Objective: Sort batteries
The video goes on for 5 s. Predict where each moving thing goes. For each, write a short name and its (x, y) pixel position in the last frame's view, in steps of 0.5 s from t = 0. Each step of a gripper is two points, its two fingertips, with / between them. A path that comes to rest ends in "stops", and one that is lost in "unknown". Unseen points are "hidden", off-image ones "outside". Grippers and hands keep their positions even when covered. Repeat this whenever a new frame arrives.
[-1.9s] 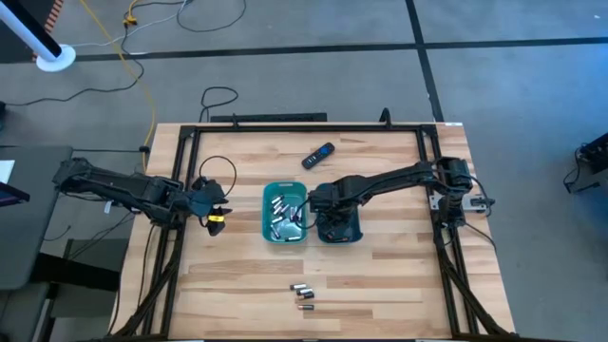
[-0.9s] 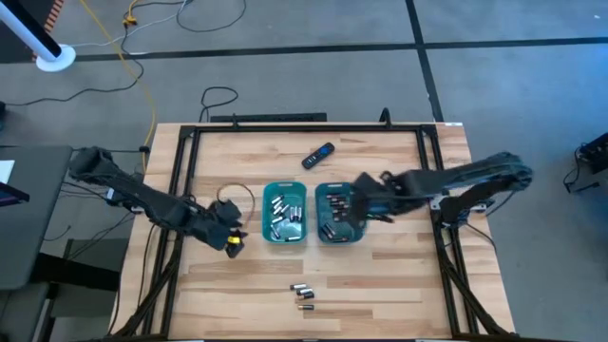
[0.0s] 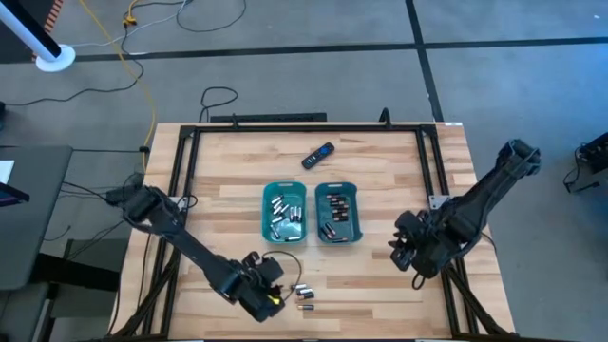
silver battery: (297, 286) (297, 286) (297, 286) (297, 286) (295, 284) (284, 265) (275, 220) hidden hidden hidden hidden
robot's left gripper: (277, 276)/(283, 287) (285, 281)/(288, 292) (292, 282)/(294, 294) (291, 280)/(292, 290) (288, 283)/(288, 286) (280, 273)/(280, 276) (283, 226)/(284, 229) (284, 203)/(285, 205) (285, 207)/(286, 209) stops
robot's right gripper: (388, 243)/(394, 235) (388, 249)/(394, 240) (388, 247)/(393, 238) (388, 246)/(394, 238) (388, 246)/(394, 238) (388, 246)/(393, 237) (385, 242)/(392, 235) (385, 240)/(392, 235) (384, 232)/(392, 228) stops

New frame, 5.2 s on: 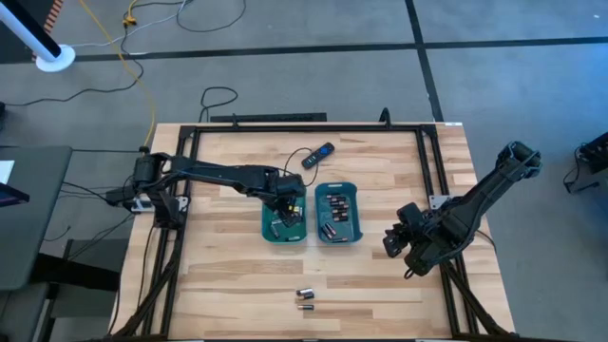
robot's left gripper: (285, 203)/(291, 212) (287, 206)/(294, 215) (278, 245)/(286, 255) (288, 278)/(292, 290) (294, 282)/(298, 294) (295, 283)/(298, 296) (298, 280)/(300, 293) (301, 281)/(304, 293) (301, 282)/(303, 295) (296, 274)/(299, 287) (303, 273)/(304, 286)

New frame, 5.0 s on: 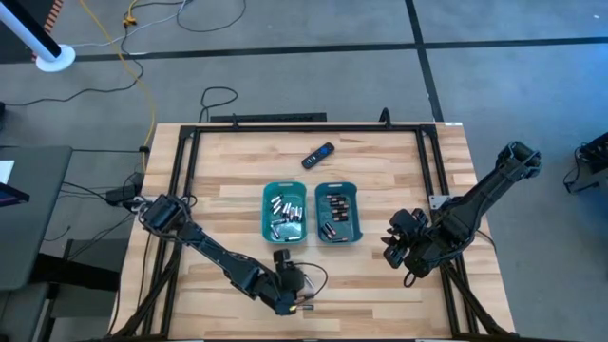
silver battery: (309, 282) (313, 276) (319, 274) (332, 278) (333, 277) hidden hidden hidden hidden hidden hidden
robot's left gripper: (303, 273)/(304, 286) (310, 265)/(309, 277) (317, 262)/(314, 274) (325, 269)/(321, 281) (327, 258)/(326, 270) (326, 255)/(328, 268) (332, 263)/(335, 275) (330, 269)/(334, 281) (329, 274)/(329, 277) (336, 264)/(336, 267) (304, 214)/(304, 217)
robot's right gripper: (381, 239)/(387, 231) (380, 240)/(387, 232) (380, 241)/(387, 233) (379, 241)/(386, 234) (382, 245)/(388, 238) (387, 251)/(393, 243) (388, 251)/(393, 242) (388, 251)/(393, 242) (388, 251)/(393, 242) (387, 250)/(393, 242) (387, 245)/(394, 238)

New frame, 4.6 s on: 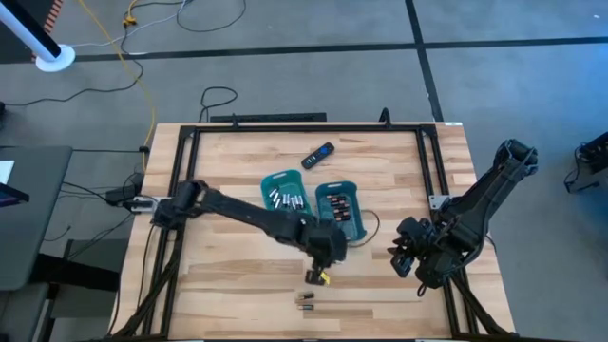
robot's left gripper: (336, 261)/(335, 263) (295, 209)/(294, 212) (285, 192)/(285, 194) (286, 189)/(287, 192) (286, 189)/(288, 194) (280, 178)/(283, 183) (278, 216)/(281, 222) (286, 256)/(288, 262) (301, 273)/(302, 278) (305, 281)/(306, 284) (308, 267)/(311, 275)
robot's right gripper: (387, 250)/(393, 242) (386, 243)/(394, 237) (379, 229)/(388, 225) (375, 220)/(383, 218) (373, 217)/(382, 215) (374, 219)/(382, 215) (381, 232)/(388, 224) (382, 235)/(388, 227) (392, 248)/(397, 239) (396, 252)/(401, 242) (396, 252)/(401, 242)

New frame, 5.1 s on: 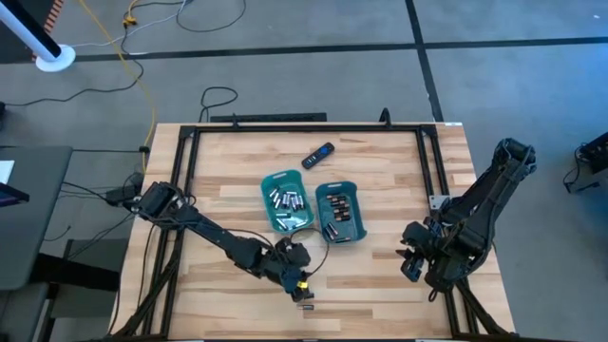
robot's left gripper: (309, 267)/(312, 275) (314, 279)/(316, 288) (309, 290)/(311, 299) (306, 292)/(307, 302) (304, 290)/(305, 298) (306, 284)/(306, 287) (318, 249)/(318, 252) (333, 200)/(333, 202) (334, 200)/(334, 202) (334, 209)/(333, 211) (332, 206)/(330, 210)
robot's right gripper: (396, 252)/(401, 242) (397, 250)/(402, 241) (396, 250)/(401, 241) (396, 251)/(401, 241) (396, 251)/(401, 241) (396, 251)/(401, 241) (396, 251)/(401, 242) (394, 247)/(401, 240) (387, 239)/(395, 234) (382, 233)/(391, 229) (382, 233)/(391, 229)

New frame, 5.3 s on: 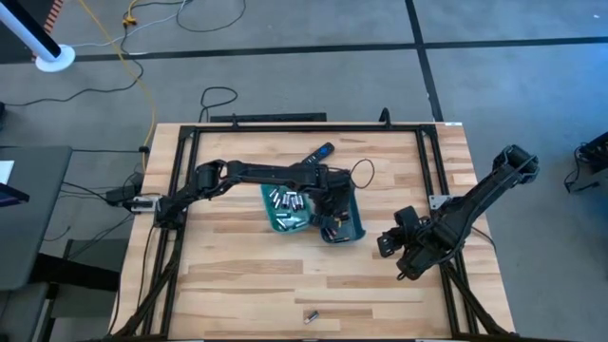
robot's left gripper: (333, 204)/(331, 211) (340, 196)/(341, 204) (319, 218)/(321, 226) (294, 270)/(299, 277) (291, 281)/(297, 287) (296, 288)/(301, 294) (316, 318)/(318, 323) (347, 318)/(349, 321) (346, 305)/(348, 308) (344, 291)/(350, 299) (326, 295)/(333, 305)
robot's right gripper: (382, 233)/(391, 229) (382, 234)/(390, 229) (383, 235)/(391, 228) (380, 239)/(387, 231) (380, 240)/(386, 232) (381, 245)/(387, 237) (383, 255)/(389, 249) (394, 274)/(399, 266) (400, 278)/(404, 268) stops

